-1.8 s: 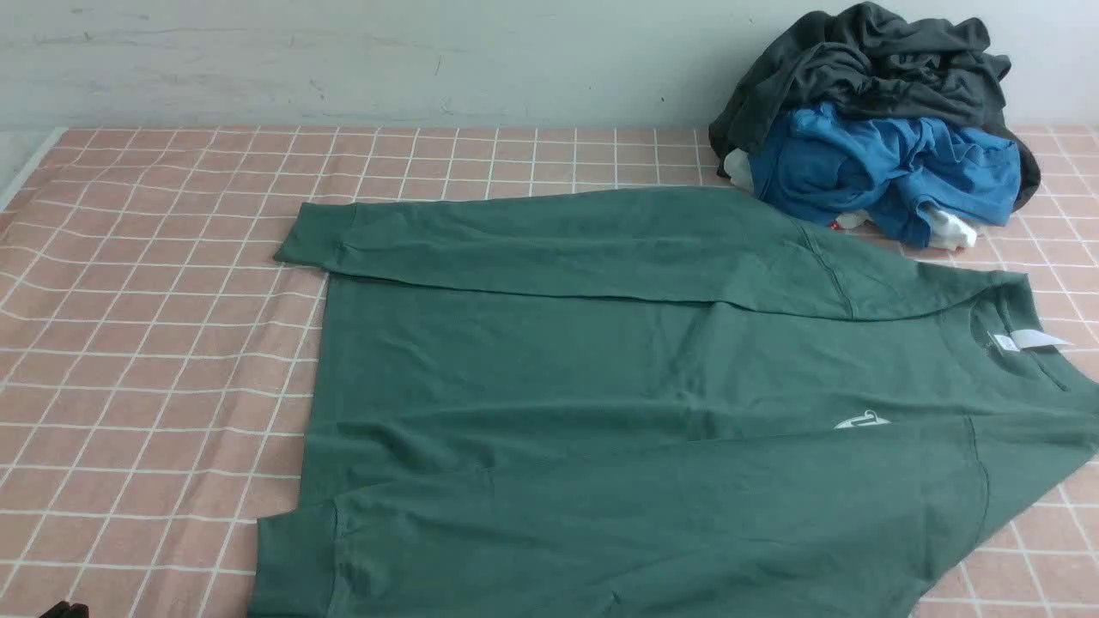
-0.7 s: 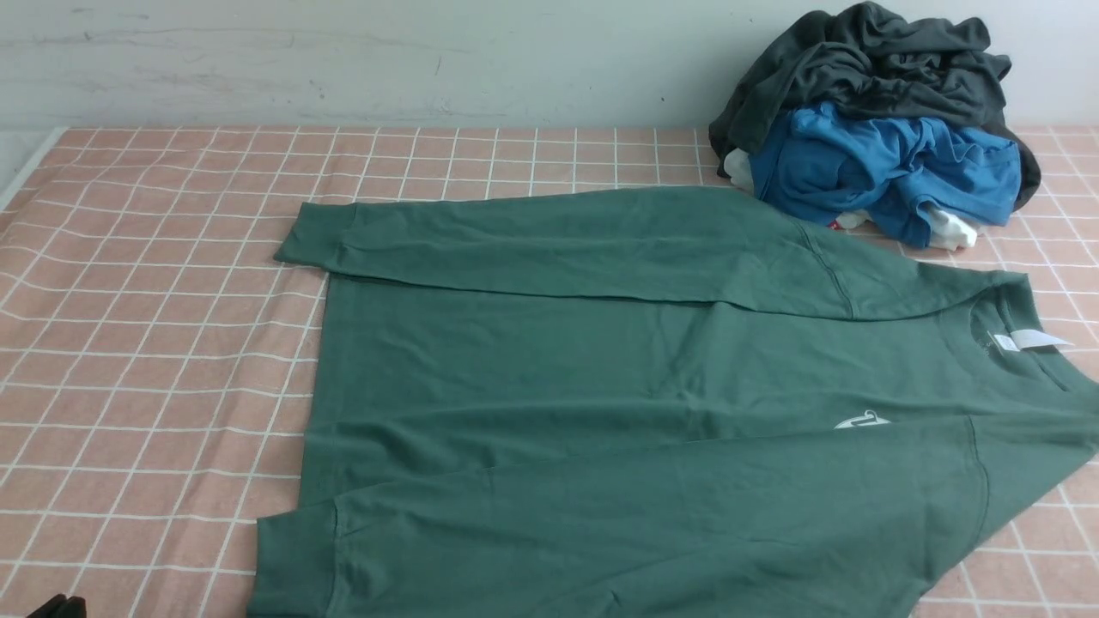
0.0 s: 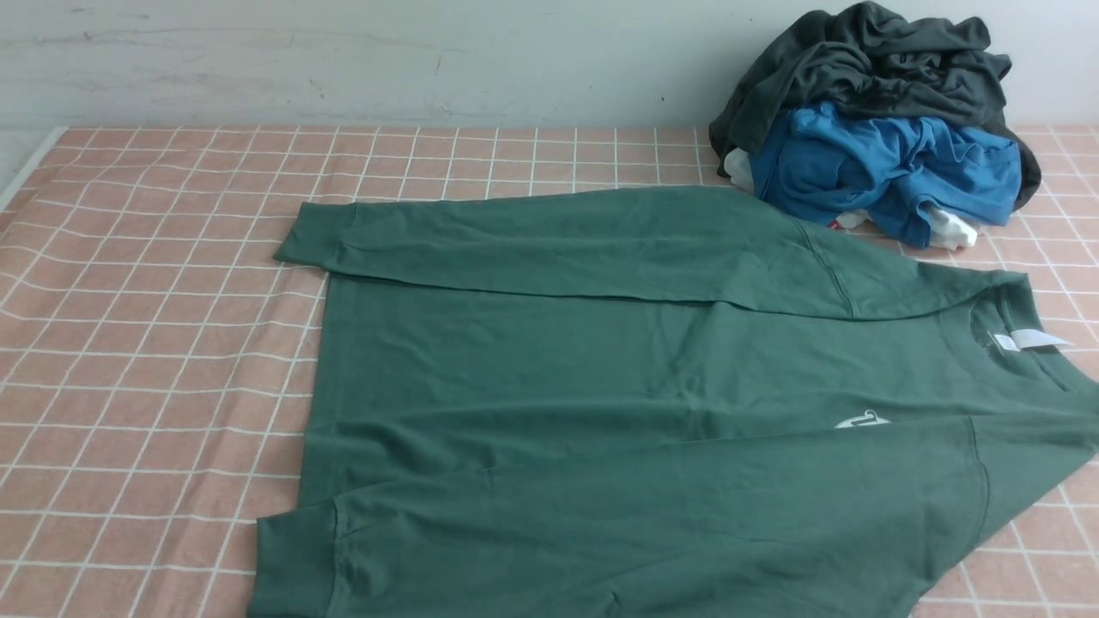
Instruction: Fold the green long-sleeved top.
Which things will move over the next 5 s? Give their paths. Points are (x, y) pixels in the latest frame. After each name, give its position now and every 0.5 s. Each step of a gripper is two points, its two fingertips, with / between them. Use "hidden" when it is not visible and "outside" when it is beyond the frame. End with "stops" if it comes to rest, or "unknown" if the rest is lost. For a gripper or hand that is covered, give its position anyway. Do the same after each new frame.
robot's left gripper: outside (171, 394)/(171, 394) (244, 542)/(274, 541) (273, 524)/(275, 523) (302, 337)/(302, 337) (319, 267)/(324, 268) (286, 220)/(325, 222) (264, 258)/(297, 257) (288, 215)/(289, 215) (255, 385)/(255, 385) (283, 363)/(283, 363)
robot's right gripper: outside outside (936, 492)/(936, 492) (915, 468)/(915, 468) (917, 466)/(917, 466) (916, 464)/(916, 464) (913, 456)/(913, 456) (914, 452)/(914, 452) (915, 454)/(915, 454) (917, 459)/(917, 459) (867, 309)/(881, 307)

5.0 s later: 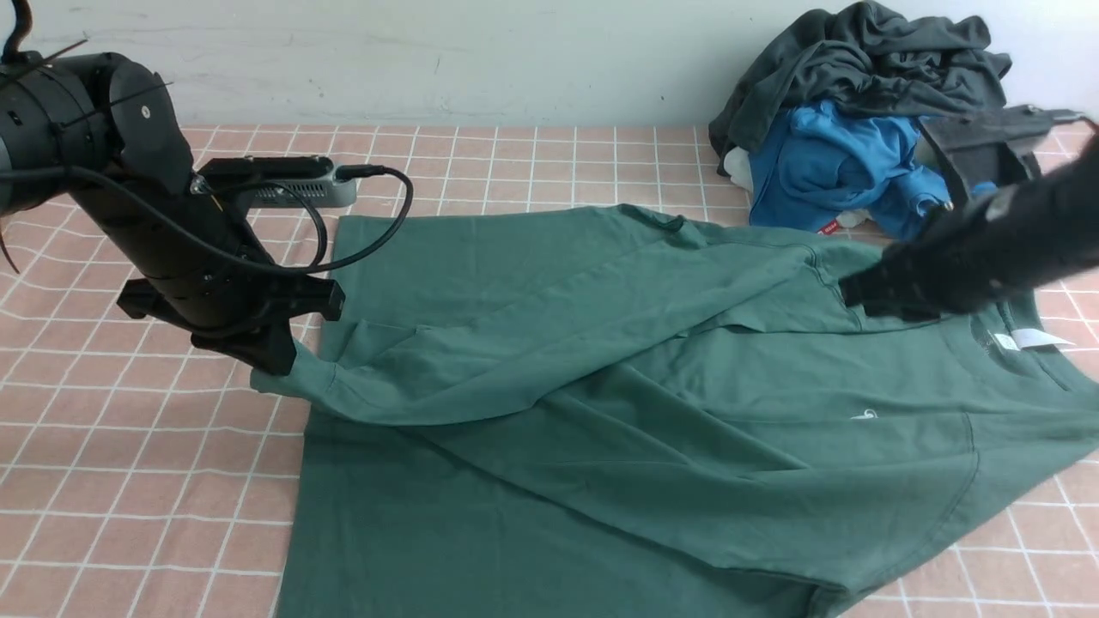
green long-sleeved top: (656, 422) (656, 422) (656, 422) (656, 422) (656, 422) (656, 422) (656, 417) (656, 415) (654, 415) (649, 363) (646, 310)
robot's left gripper: (283, 363)/(283, 363) (287, 351)/(287, 351) (294, 346)/(294, 346) (280, 339)/(330, 354) outside outside (247, 586)/(248, 587) (226, 584)/(227, 585) (231, 587)/(232, 588) (224, 469)/(225, 470) (322, 162)/(323, 163)
robot's right gripper: (867, 309)/(881, 307) (827, 316)/(850, 311) (920, 281)/(921, 281) (891, 287)/(920, 282) (813, 138)/(825, 135) (781, 166)/(789, 164) (900, 151)/(900, 151) (987, 591)/(991, 550) (979, 558)/(980, 538) (1033, 448)/(1034, 446) (931, 246)/(932, 245)

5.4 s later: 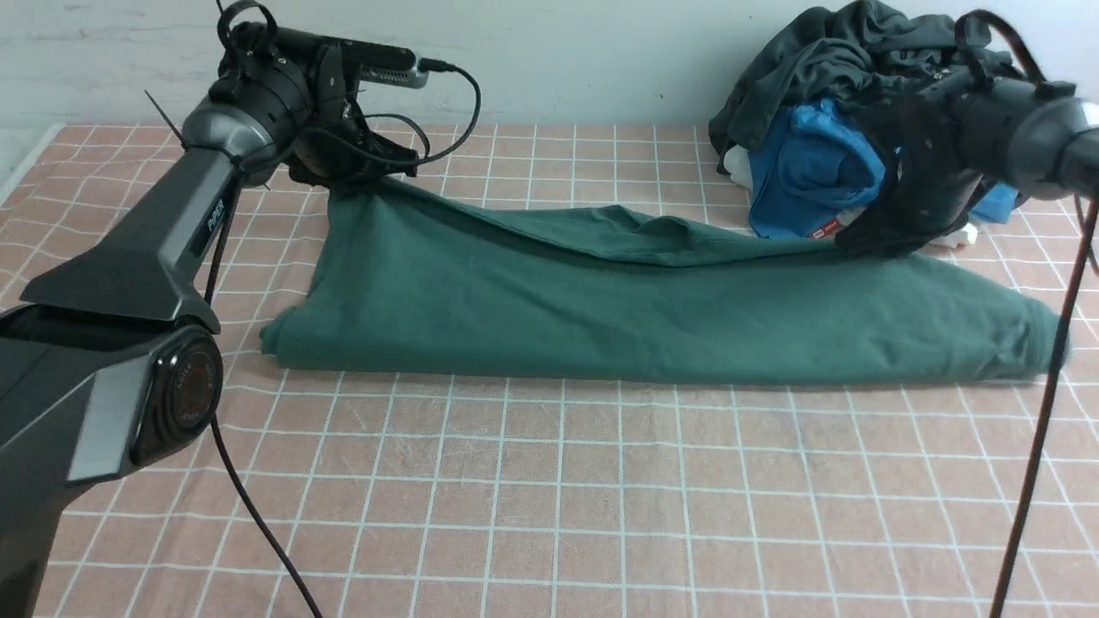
green long-sleeved top: (646, 297) (646, 297) (646, 297) (646, 297) (644, 297) (629, 302) (611, 309) (596, 314) stops
robot's left gripper: (337, 177)/(367, 181) (296, 130)/(330, 139) outside (143, 261)/(169, 267) (88, 477)/(91, 477) (90, 509)/(92, 510) (148, 480)/(150, 481) (147, 499)/(149, 499) (58, 464)/(61, 465) (36, 527)/(38, 528) (36, 527)/(38, 528)
robot's right gripper: (894, 248)/(913, 240) (694, 267)/(696, 266) (750, 156)/(758, 154) (1028, 266)/(1067, 272) (982, 357)/(1025, 370) outside (635, 108)/(638, 107) (435, 221)/(477, 198) (446, 314)/(453, 312) (547, 56)/(549, 54) (860, 295)/(863, 292)

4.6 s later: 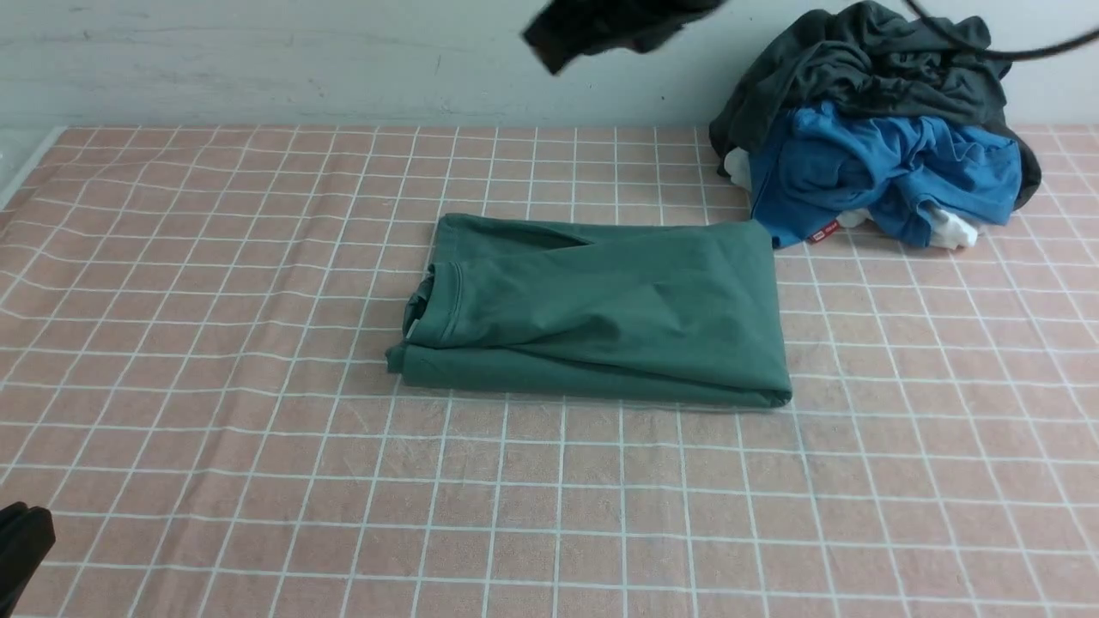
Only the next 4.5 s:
robot's left gripper: (35, 527)/(38, 528) (36, 527)/(38, 528) (36, 527)/(38, 528) (36, 527)/(38, 528) (36, 527)/(38, 528) (36, 527)/(38, 528) (47, 569)/(49, 569) outside stops
robot's right gripper: (593, 40)/(596, 38) (914, 369)/(917, 367) (1000, 603)/(1003, 600) outside outside stops

